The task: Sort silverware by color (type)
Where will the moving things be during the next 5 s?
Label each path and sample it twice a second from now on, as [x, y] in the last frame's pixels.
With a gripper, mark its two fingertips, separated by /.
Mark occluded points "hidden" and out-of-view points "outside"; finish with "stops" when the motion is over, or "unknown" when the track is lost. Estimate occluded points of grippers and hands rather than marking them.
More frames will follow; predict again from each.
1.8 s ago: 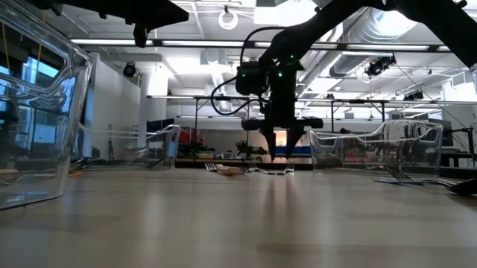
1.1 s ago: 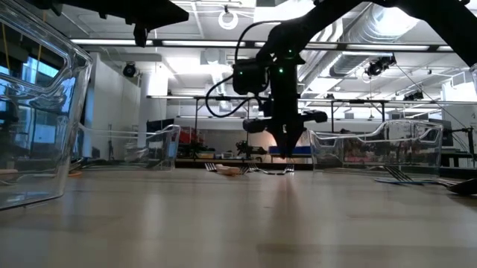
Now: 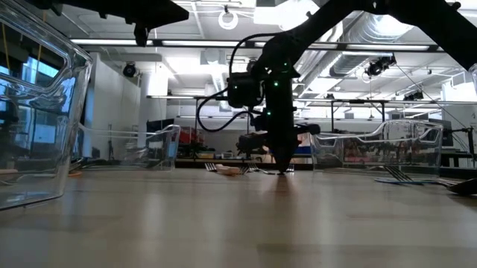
robot's right gripper: [282, 172]/[282, 172] [288, 176]/[288, 176] [281, 149]/[281, 149] [305, 132]/[305, 132] [286, 132]/[286, 132] [280, 138]/[290, 143] [276, 136]/[288, 141] [283, 141]/[294, 145] [284, 145]/[293, 149] [288, 158]/[297, 161] [272, 148]/[282, 152]

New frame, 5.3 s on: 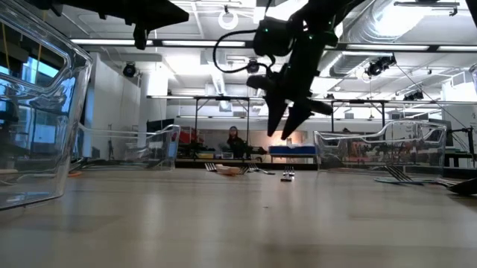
silver metal fork: [288, 175] [288, 175] [288, 175] [302, 176] [318, 173] [321, 145] [271, 62] [256, 28] [255, 25] [254, 20] [257, 16]
robot's left gripper: [189, 18]/[189, 18] [189, 18]/[189, 18] [189, 18]/[189, 18] [189, 20]/[189, 20] [189, 22]/[189, 22] [189, 22]/[189, 22] [189, 20]/[189, 20] [189, 17]/[189, 17] [202, 18]/[202, 18] [226, 15]/[226, 15] [227, 2]/[227, 2]
robot's right gripper: [272, 135]/[283, 139] [288, 154]/[300, 156] [284, 175]/[297, 178] [302, 183]/[303, 183] [311, 173]/[312, 173] [319, 154]/[319, 154] [257, 50]/[257, 50] [250, 20]/[250, 20] [250, 19]/[250, 19] [249, 14]/[249, 14] [250, 1]/[250, 1]

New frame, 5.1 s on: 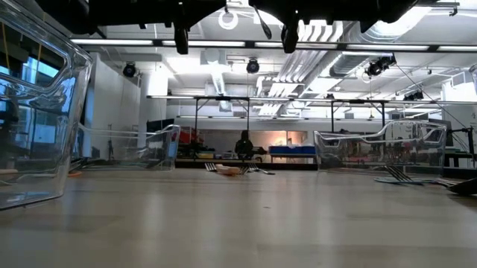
robot's left gripper: [227, 2]/[227, 2] [227, 2]/[227, 2] outside outside stops
robot's right gripper: [250, 1]/[250, 1] outside [285, 1]/[285, 1] outside outside outside outside outside outside outside outside

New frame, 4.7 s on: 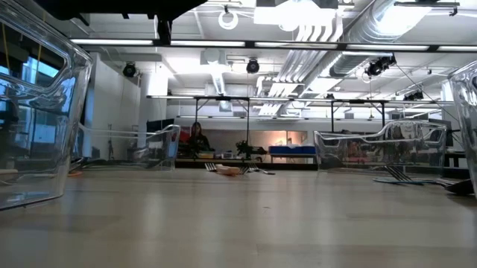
robot's right gripper: outside outside [310, 27]/[308, 43] [258, 4]/[258, 16] [258, 13]/[259, 23] [259, 18]/[260, 28] [260, 23]/[260, 27] [260, 26]/[260, 26] [261, 20]/[261, 20] stops

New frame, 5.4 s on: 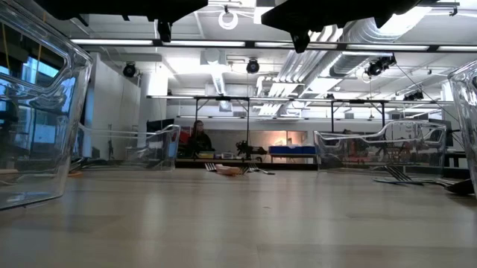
fork with orange handle: [42, 177] [42, 177] [42, 177] [42, 177] [42, 177] [42, 177] [42, 177] [45, 177] [72, 166] [154, 114] [223, 51]
robot's left gripper: [208, 2]/[208, 2] [208, 2]/[208, 1] [207, 9]/[207, 6] [192, 24]/[192, 4] [106, 98]/[114, 86] [37, 155]/[57, 153] [25, 177]/[47, 179] [36, 180]/[39, 180] [42, 177]/[42, 177] [178, 112]/[178, 112] [242, 33]/[242, 33]

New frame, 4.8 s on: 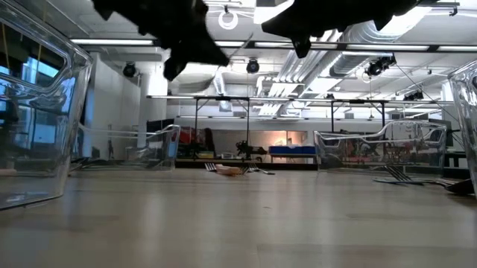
fork with orange handle: [227, 62] [219, 34] [216, 19] [221, 22] [226, 25] [229, 25] [235, 26] [235, 26] [235, 26] [238, 27] [264, 34]
robot's left gripper: [229, 62]/[229, 62] [236, 9]/[236, 9] [219, 15]/[219, 15] [220, 15]/[220, 14] [227, 13]/[227, 13] [232, 18]/[232, 18] [239, 19]/[239, 19] [239, 19]/[239, 19] [239, 19]/[239, 19] [238, 29]/[239, 17] [207, 33]/[209, 21]
robot's right gripper: [263, 28]/[263, 28] [261, 13]/[261, 13] [261, 10]/[261, 10] [260, 8]/[260, 8] [246, 1]/[245, 5] outside/[233, 14] [228, 1]/[229, 14] [229, 7]/[229, 8] [229, 6]/[229, 7] [229, 5]/[229, 6] [254, 20]/[254, 21]

